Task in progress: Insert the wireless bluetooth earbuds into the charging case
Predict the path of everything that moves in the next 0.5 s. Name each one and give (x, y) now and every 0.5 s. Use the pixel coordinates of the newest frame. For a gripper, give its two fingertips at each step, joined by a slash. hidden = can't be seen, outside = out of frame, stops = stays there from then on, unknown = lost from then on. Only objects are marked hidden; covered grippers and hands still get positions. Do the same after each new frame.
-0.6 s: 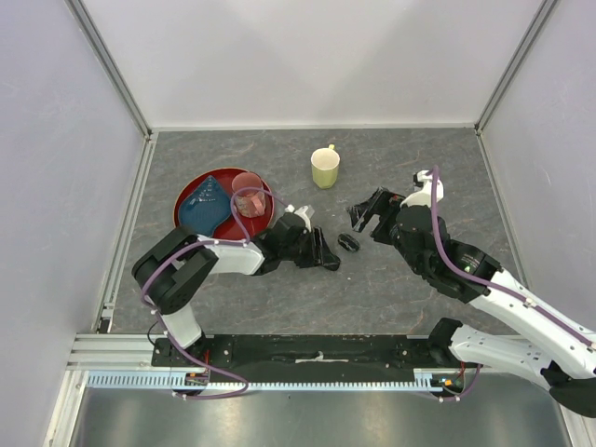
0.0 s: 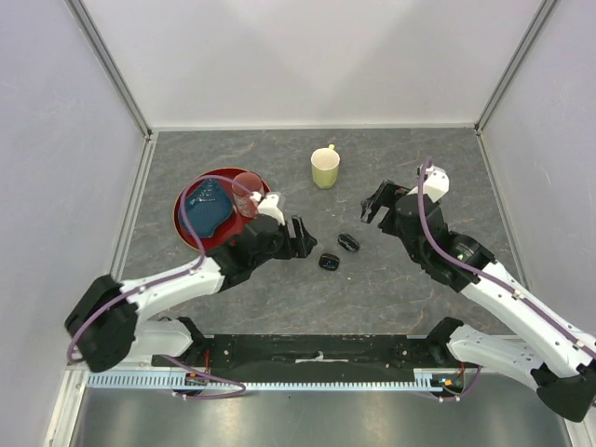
robot's left gripper: (292, 241)/(315, 240) (267, 240)/(292, 244)
robot's right gripper: (366, 201)/(396, 211) (405, 216)/(434, 229)

